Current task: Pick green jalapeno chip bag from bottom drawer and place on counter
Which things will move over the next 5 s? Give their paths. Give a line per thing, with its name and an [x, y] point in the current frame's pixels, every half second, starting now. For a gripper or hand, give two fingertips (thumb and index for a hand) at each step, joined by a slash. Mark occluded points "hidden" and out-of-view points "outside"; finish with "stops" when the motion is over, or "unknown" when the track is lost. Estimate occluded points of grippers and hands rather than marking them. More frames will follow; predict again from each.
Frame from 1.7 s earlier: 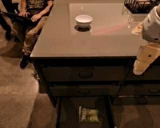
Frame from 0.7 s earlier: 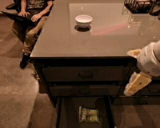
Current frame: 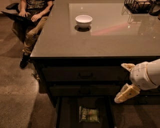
robot gripper: [122, 65]/[116, 102] [122, 67]/[116, 103] [120, 75]/[115, 108] [115, 84]/[110, 114] [111, 89]/[107, 117] [111, 89]/[106, 117] [108, 92]/[104, 117] [105, 95]/[101, 118] [103, 97]/[99, 119] [101, 98]/[97, 119] [98, 100]/[96, 120]

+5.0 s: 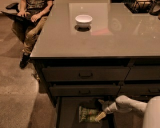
green jalapeno chip bag: [89, 115] [89, 115] [89, 115] [89, 115] [88, 117] [90, 116] [91, 114] [96, 109] [97, 107] [100, 103] [106, 96]
robot gripper: [98, 100]/[96, 120] [97, 102]/[95, 122] [95, 103]/[93, 122] [92, 105]/[91, 121] [90, 110]/[90, 118] [92, 111]/[92, 115] [94, 112]/[93, 113] [100, 108]/[99, 110] [102, 106]/[101, 108] [105, 103]/[105, 104] [112, 96]/[112, 98]
human hand on the left: [30, 14]/[26, 17] [30, 14]/[26, 17] [30, 14]/[26, 17] [30, 14]/[26, 17] [30, 14]/[26, 17] [30, 14]/[26, 17] [30, 14]/[26, 17] [30, 14]/[26, 17] [30, 14]/[26, 17] [29, 14]/[24, 16] [24, 14]/[22, 15]

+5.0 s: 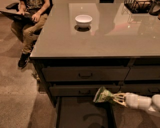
green jalapeno chip bag: [106, 96] [110, 90] [114, 84] [120, 70] [125, 60] [128, 51] [129, 38] [125, 25] [118, 21] [112, 21] [108, 27]
black laptop: [18, 17] [20, 17] [22, 16] [21, 17] [21, 17] [21, 17] [21, 17] [21, 17] [21, 17] [21, 13] [25, 7]
robot gripper: [112, 96]/[112, 98] [117, 90]/[116, 92] [122, 83]/[121, 86] [128, 70]/[128, 73] [133, 59]/[132, 63] [137, 50]/[136, 54] [137, 36]/[136, 40] [134, 22]/[132, 27] [126, 18]/[125, 22] [119, 17]/[118, 21] [118, 10]/[115, 28]
human hand on the left: [24, 14]/[22, 15] [24, 12]/[21, 14] [23, 11]/[20, 13] [24, 11]/[22, 13] [26, 12]/[23, 14] [28, 13]/[25, 14] [29, 13]/[26, 15] [29, 13]/[26, 15] [25, 12]/[23, 14] outside outside
human hand on the right: [32, 16]/[32, 20] [35, 16]/[36, 20] [38, 15]/[40, 19] [35, 15]/[36, 19] [34, 16]/[34, 19] [33, 16]/[34, 19] [33, 16]/[34, 19] [33, 16]/[34, 19] [35, 15]/[37, 19] [37, 11]/[39, 15] [43, 8]/[43, 11]

